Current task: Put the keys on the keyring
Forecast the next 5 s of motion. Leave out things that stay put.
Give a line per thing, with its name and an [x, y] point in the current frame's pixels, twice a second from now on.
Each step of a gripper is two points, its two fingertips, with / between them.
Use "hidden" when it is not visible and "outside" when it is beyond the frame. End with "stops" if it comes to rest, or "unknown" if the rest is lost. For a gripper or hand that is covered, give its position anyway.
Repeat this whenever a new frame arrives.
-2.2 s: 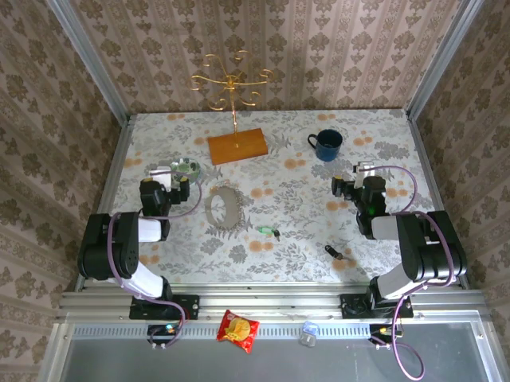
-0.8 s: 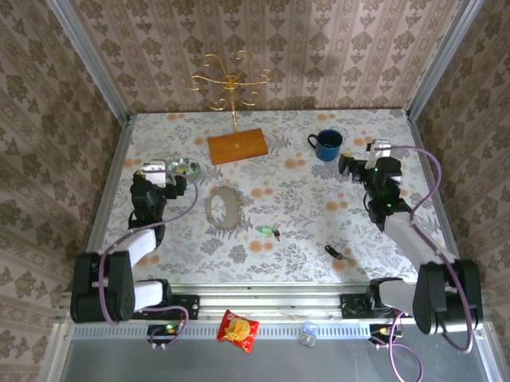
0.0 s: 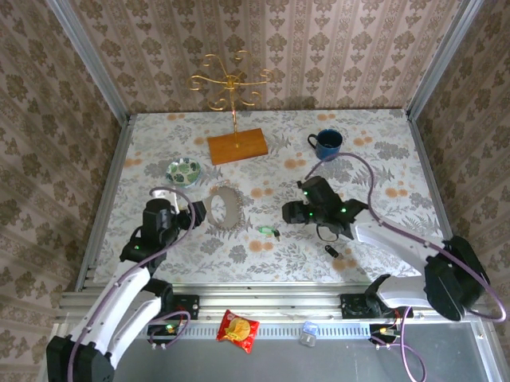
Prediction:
robot's left gripper: [180, 207]/[200, 203] [187, 234]/[204, 226] [181, 239]/[197, 228] [179, 240]/[195, 229] [179, 240]/[195, 229] [179, 240]/[194, 229] [178, 240]/[194, 228] [180, 238]/[196, 228] [180, 237]/[196, 226] [172, 240]/[188, 228] [171, 243]/[187, 231]
robot's right gripper: [287, 211]/[305, 209] [249, 213]/[261, 210] [229, 227]/[235, 224] [227, 230]/[232, 228] [229, 230]/[236, 226] [222, 226]/[230, 222] [227, 227]/[228, 227] [243, 220]/[243, 220] [239, 219]/[245, 214] [227, 225]/[232, 220] [230, 222]/[234, 217]

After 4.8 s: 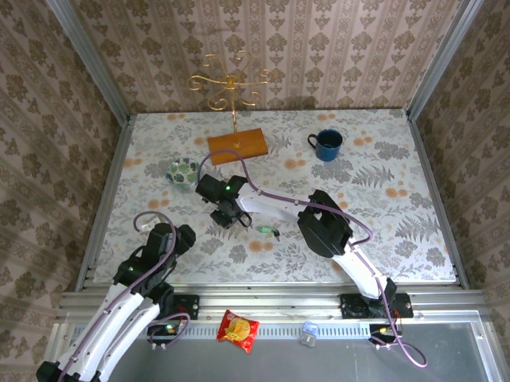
grey metal keyring plate: [230, 201] [232, 203] [232, 203] [233, 205] [234, 210] [234, 213] [234, 216] stops
robot's left gripper: [171, 243]/[187, 231] [171, 243]/[187, 231] [171, 243]/[187, 231] [171, 243]/[187, 231] [171, 243]/[187, 231] [171, 243]/[187, 231] [170, 242]/[186, 230] [170, 241]/[187, 229] [170, 241]/[187, 229] [170, 241]/[187, 229] [182, 208]/[196, 208]
robot's right gripper: [227, 221]/[232, 217] [232, 220]/[236, 215] [229, 220]/[234, 215] [229, 221]/[233, 216] [234, 219]/[237, 215] [237, 216]/[237, 216] [234, 224]/[235, 224] [236, 237]/[237, 236] [237, 239]/[238, 237] [238, 237]/[239, 237] [237, 206]/[237, 206]

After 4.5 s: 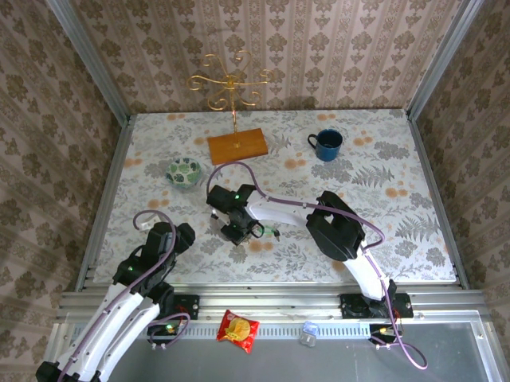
grey metal keyring plate: [233, 220] [235, 219] [236, 219] [237, 218] [245, 218] [242, 220] [240, 226] [249, 228] [246, 233] stops
robot's left gripper: [170, 241]/[187, 229] [182, 209]/[196, 209] [210, 176]/[217, 182] [232, 205]/[233, 209] [236, 205]/[237, 211] [236, 205]/[239, 211] [238, 210]/[239, 210] [240, 214]/[240, 215] [241, 220]/[241, 221] [243, 222]/[243, 223] [235, 214]/[237, 223]
robot's right gripper: [238, 237]/[239, 237] [237, 207]/[237, 207] [239, 199]/[239, 198] [240, 201]/[240, 201] [239, 203]/[239, 202] [238, 206]/[238, 206] [238, 210]/[238, 204] [254, 217]/[256, 205] [252, 225]/[252, 217] [247, 224]/[247, 218] [248, 225]/[248, 224]

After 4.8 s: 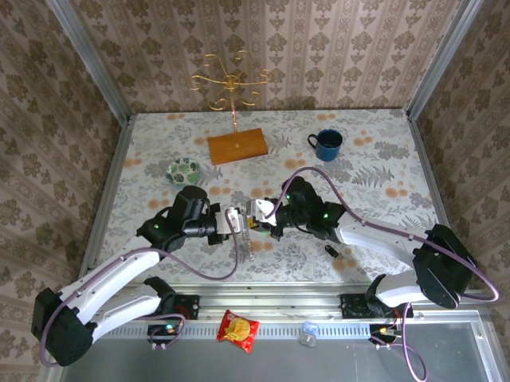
grey metal keyring plate: [247, 236] [246, 238] [246, 239] [245, 241] [245, 244] [245, 248] [245, 242] [244, 226] [245, 241] stops
robot's left gripper: [242, 221]/[243, 224] [232, 218]/[237, 228] [238, 218]/[242, 226] [237, 226]/[241, 233] [241, 224]/[245, 232] [243, 228]/[245, 232] [244, 228]/[244, 228] [245, 222]/[245, 222] [246, 226]/[246, 226] [247, 227]/[247, 228] [235, 217]/[240, 229]
robot's right gripper: [246, 224]/[246, 223] [246, 227]/[246, 226] [246, 227]/[246, 226] [247, 227]/[247, 226] [247, 231]/[247, 230] [247, 231]/[247, 231] [251, 231]/[251, 221] [258, 226]/[259, 218] [254, 232]/[254, 224] [250, 229]/[250, 228] [251, 227]/[252, 226]

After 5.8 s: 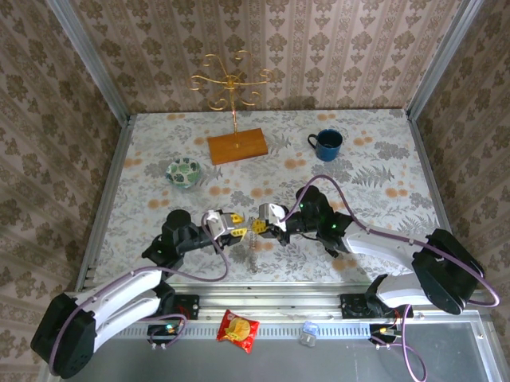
grey metal keyring plate: [253, 245] [253, 241] [253, 241] [252, 236] [252, 242] [253, 244] [254, 241] [253, 237] [254, 234] [250, 234] [244, 234]
robot's left gripper: [244, 221]/[247, 229] [246, 224]/[248, 231] [250, 228]/[250, 229] [250, 226]/[250, 226] [250, 229]/[250, 229] [249, 227]/[250, 232] [251, 226]/[252, 227] [248, 225]/[249, 225] [249, 220]/[249, 221] [241, 220]/[241, 221] [237, 221]/[237, 221]
robot's right gripper: [253, 229]/[253, 228] [253, 227]/[253, 227] [251, 228]/[251, 227] [257, 228]/[257, 221] [254, 228]/[254, 227] [253, 228]/[253, 227] [251, 227]/[251, 226] [268, 224]/[272, 212] [275, 217]/[281, 212] [277, 233]/[286, 231] [271, 232]/[279, 228]

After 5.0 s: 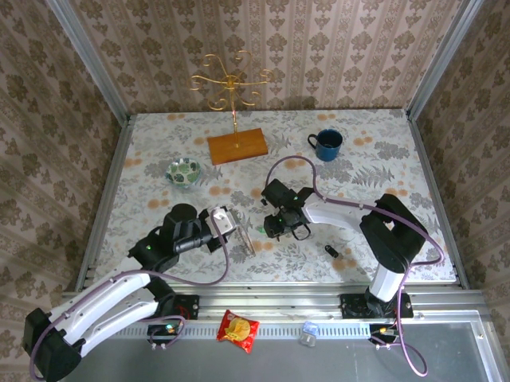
grey metal keyring plate: [244, 234] [245, 234] [246, 236] [246, 236] [246, 236] [248, 236] [250, 236] [251, 236] [252, 237] stops
key with green tag: [269, 232] [269, 232] [269, 232] [269, 232] hidden [262, 224] [259, 224] [254, 222] [252, 222] [258, 220] [265, 217]
robot's left gripper: [237, 221]/[237, 221] [237, 222]/[237, 222] [238, 222]/[238, 223] [238, 222]/[238, 223] [238, 222]/[238, 223] [240, 223]/[240, 224] [245, 223]/[245, 223] stops
robot's right gripper: [271, 232]/[279, 228] [273, 233]/[278, 228] [271, 230]/[274, 227] [273, 232]/[276, 229] [275, 229]/[275, 229] [267, 223]/[267, 222] [256, 223]/[257, 222] [250, 222]/[250, 221] [251, 217]/[251, 216] [258, 220]/[258, 219] [265, 211]/[265, 210]

